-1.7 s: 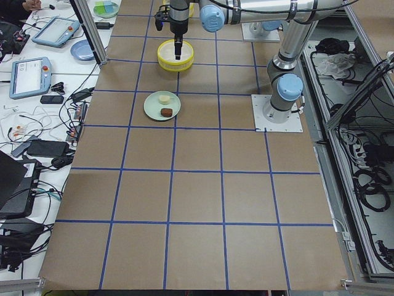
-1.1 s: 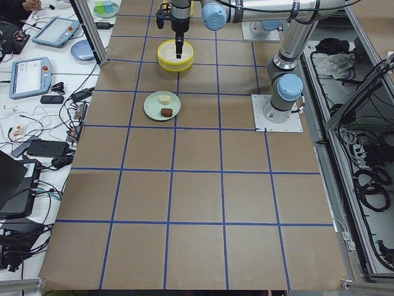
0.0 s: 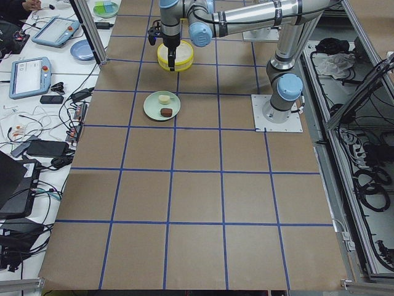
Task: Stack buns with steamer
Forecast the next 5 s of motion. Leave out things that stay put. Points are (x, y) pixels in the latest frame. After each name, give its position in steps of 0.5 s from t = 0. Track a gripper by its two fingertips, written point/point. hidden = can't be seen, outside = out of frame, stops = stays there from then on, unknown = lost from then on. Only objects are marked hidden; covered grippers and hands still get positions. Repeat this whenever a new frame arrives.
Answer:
pale yellow bun: (164, 99) (164, 99) (164, 99) (164, 99) (163, 93) (161, 88) (161, 85) hidden hidden hidden hidden
yellow steamer tier: (179, 8) (179, 8) (179, 8) (179, 8) (180, 8) (181, 8) (181, 7) (179, 5) (177, 4) (174, 3) (172, 4)
robot's left gripper: (170, 74)/(172, 61) (161, 87)/(166, 76) (160, 100)/(166, 89) (162, 105)/(168, 93) (163, 103)/(166, 97) (160, 91)/(161, 89) (162, 66)/(162, 65) (170, 52)/(170, 51) (176, 58)/(175, 52) (176, 61)/(174, 47) (169, 60)/(167, 47)
robot's right gripper: outside outside outside outside (181, 0)/outside (181, 1)/outside outside outside outside outside outside

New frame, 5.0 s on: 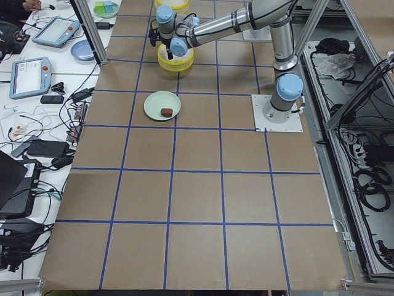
brown bun: (166, 112) (166, 112) (166, 112) (166, 112) (166, 112) (165, 109) (164, 105) (165, 92) (166, 78) (167, 64) hidden
yellow steamer tier: (172, 4) (171, 17) (171, 30) (176, 41) (176, 42) (176, 43) (175, 44) (175, 45) stops
robot's left gripper: (169, 60)/(167, 47) (162, 73)/(163, 60) (161, 95)/(165, 82) (161, 113)/(166, 100) (163, 118)/(168, 106) (165, 115)/(166, 112) (162, 109)/(162, 107) (159, 95)/(160, 93) (162, 78)/(162, 76) (167, 61)/(167, 59) (174, 47)/(174, 46)
robot's right gripper: outside (173, 8)/(173, 7) (176, 24)/(177, 23) (181, 33)/(181, 32) (181, 35)/(182, 34) (181, 37)/(181, 36) (180, 37)/(180, 36) (179, 38)/(180, 37) (179, 38)/(180, 35) (174, 28)/(178, 20) (180, 2)/outside

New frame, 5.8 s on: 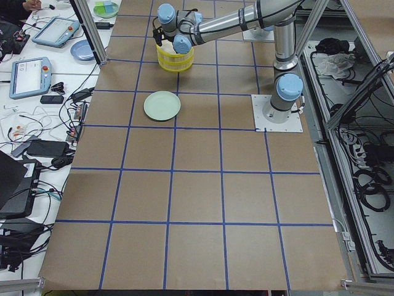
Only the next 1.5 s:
robot's left gripper: (178, 52)/(175, 41) (178, 52)/(173, 39) (172, 60)/(171, 47) (173, 65)/(175, 53)

